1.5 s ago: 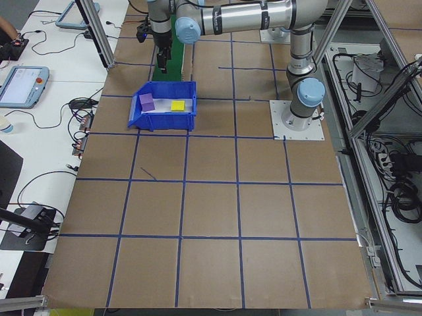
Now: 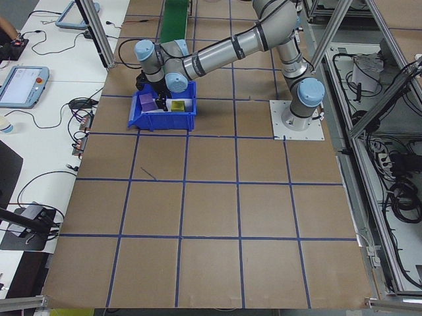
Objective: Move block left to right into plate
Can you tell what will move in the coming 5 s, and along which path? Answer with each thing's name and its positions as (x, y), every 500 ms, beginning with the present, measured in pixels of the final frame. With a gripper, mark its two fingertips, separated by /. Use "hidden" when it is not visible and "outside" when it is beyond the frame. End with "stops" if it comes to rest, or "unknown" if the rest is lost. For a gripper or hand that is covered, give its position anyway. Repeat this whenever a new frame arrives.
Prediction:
yellow block: (177, 107) (177, 107) (177, 107) (171, 100) (162, 91) (160, 82) (163, 73) (165, 67) (164, 66) (164, 62) (164, 57)
robot's left gripper: (166, 110)/(169, 98) (170, 111)/(172, 100) (175, 114)/(177, 105) (176, 113)/(177, 106) (164, 101)/(165, 94) (154, 77)/(156, 70) (161, 68)/(163, 62) (162, 72)/(167, 60) (161, 62)/(165, 51) (156, 66)/(161, 54) (143, 92)/(153, 81)

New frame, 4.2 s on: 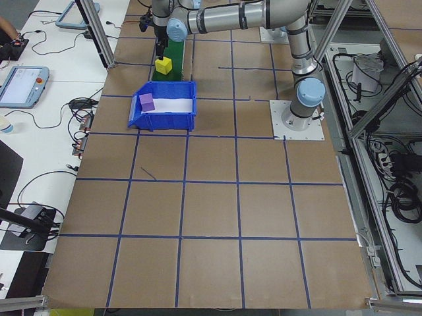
yellow block: (164, 65) (164, 60) (164, 57) hidden (166, 46) hidden hidden hidden hidden hidden hidden
purple block: (147, 102) (147, 102) (147, 102) (147, 102) (147, 102) (148, 99) (149, 92) (152, 84) (159, 70) (164, 62) (164, 61)
robot's left gripper: (161, 59)/(165, 47) (152, 74)/(158, 62) (138, 97)/(151, 86) (134, 102)/(150, 95) (138, 105)/(154, 99) (141, 104)/(147, 101) (141, 99)/(147, 96) (150, 83)/(156, 79) (161, 63)/(164, 59) (162, 65)/(165, 59) (162, 64)/(166, 53)

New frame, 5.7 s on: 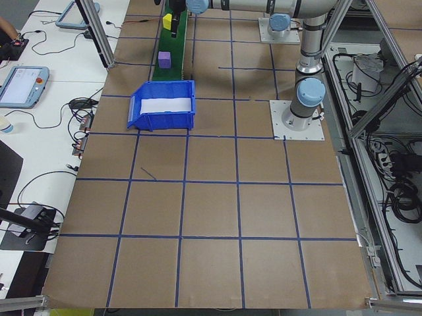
yellow block: (169, 22) (170, 19) (171, 16) (171, 12) (171, 11) hidden hidden hidden hidden hidden hidden
purple block: (164, 60) (165, 56) (166, 52) (166, 47) (167, 43) (167, 40) (168, 37) (168, 33) (169, 30) (170, 26) (170, 23)
robot's left gripper: (174, 36)/(176, 24) (187, 27)/(189, 14) (198, 38)/(197, 25) (201, 41)/(201, 28) stops
robot's right gripper: outside outside (167, 1)/outside (165, 6)/(173, 3) (167, 11)/(172, 8) (172, 6)/(173, 5) outside outside outside outside outside

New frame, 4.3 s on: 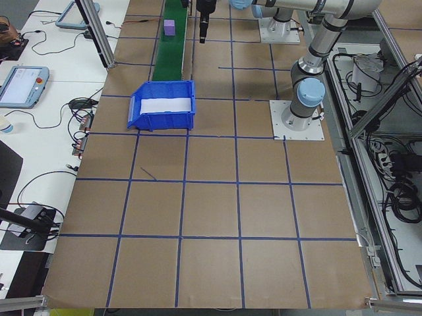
purple block: (169, 28) (170, 24) (171, 21) (171, 17) (171, 14) (172, 11) (172, 9) (173, 6) (173, 5) hidden hidden
robot's right gripper: outside outside outside outside outside outside (173, 1)/outside (172, 4)/outside (173, 7)/(173, 5) outside outside

